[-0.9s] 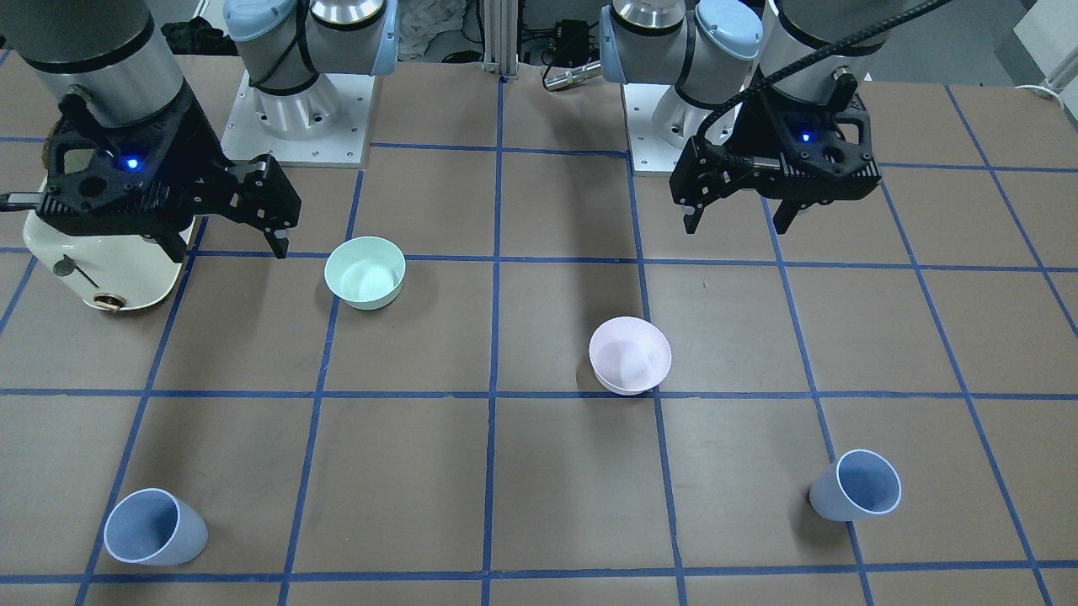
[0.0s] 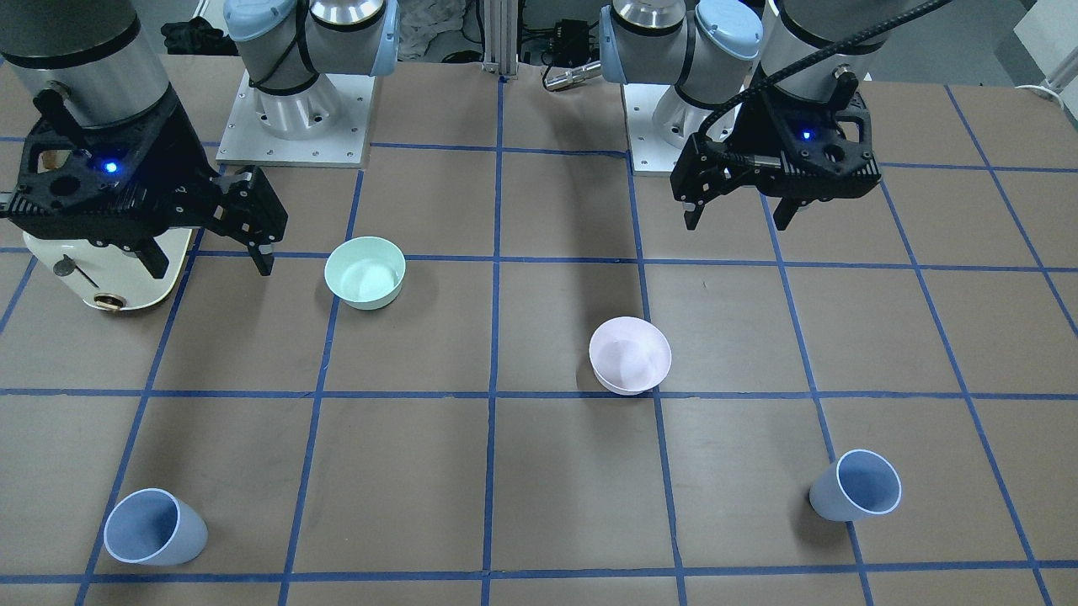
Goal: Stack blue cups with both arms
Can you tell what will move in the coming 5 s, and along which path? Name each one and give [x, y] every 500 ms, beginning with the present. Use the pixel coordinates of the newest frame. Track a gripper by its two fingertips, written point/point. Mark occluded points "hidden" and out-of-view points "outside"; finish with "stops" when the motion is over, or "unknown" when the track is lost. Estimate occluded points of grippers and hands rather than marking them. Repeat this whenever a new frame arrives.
blue cup: [856, 486] [856, 486] [856, 486] [856, 486] [856, 486] [856, 486] [719, 457] [576, 420] [537, 370] [499, 320] [494, 313]
robot's left gripper: [773, 225]/[692, 225] [772, 235]/[692, 235] [800, 344]/[722, 347] [860, 426]/[790, 433] [865, 463]/[810, 469] [832, 477]/[827, 478] [726, 463]/[723, 463] [532, 394]/[529, 394] [471, 309]/[468, 309] [486, 294]/[451, 294] [570, 245]/[497, 236]
robot's right gripper: [266, 269]/[170, 271] [266, 269]/[170, 271] [265, 269]/[168, 272] [264, 269]/[168, 272] [267, 255]/[172, 257] [267, 255]/[172, 256] [263, 255]/[168, 256] [147, 316]/[50, 306] [89, 464]/[4, 452] [107, 513]/[38, 503] [134, 516]/[76, 508]

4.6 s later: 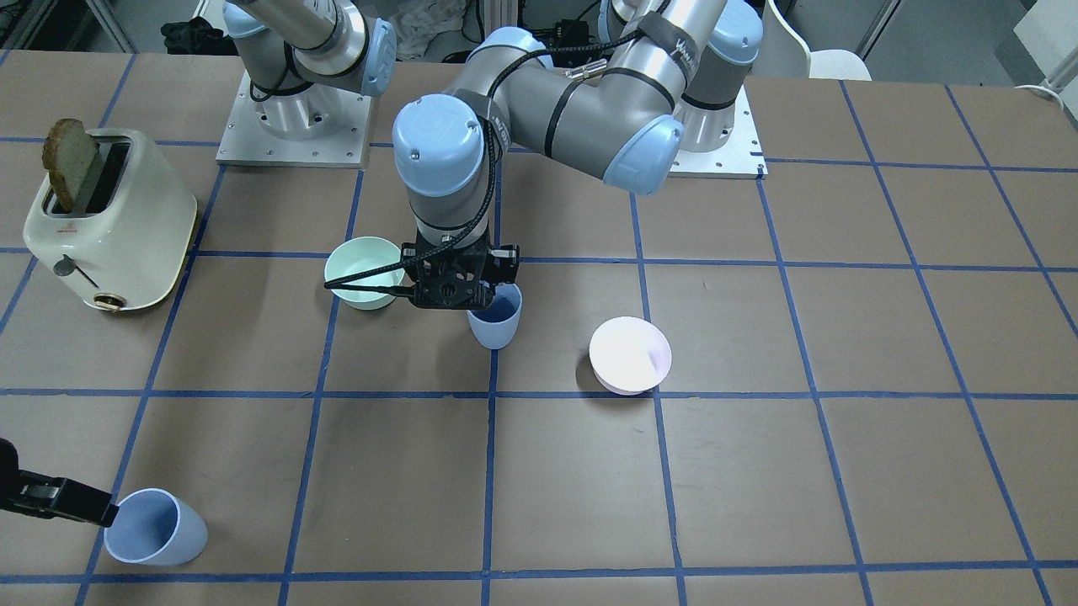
blue cup: [155, 527] [156, 525] [156, 524] [241, 451] [358, 350] [438, 290] [469, 283] [495, 278] [494, 284] stops
robot's left gripper: [494, 287]/[449, 286] [590, 242]/[515, 232] [718, 237]/[636, 231] [732, 241]/[651, 235] [736, 240]/[654, 234] stops
robot's right gripper: [111, 516]/[43, 506] [137, 515]/[80, 507] [122, 521]/[109, 520] [126, 500]/[123, 500] [290, 358]/[286, 358] [430, 265]/[427, 265] [465, 257]/[462, 257] [466, 262]/[463, 261] [470, 278]/[458, 275] [456, 292]/[393, 282] [296, 274]/[201, 266]

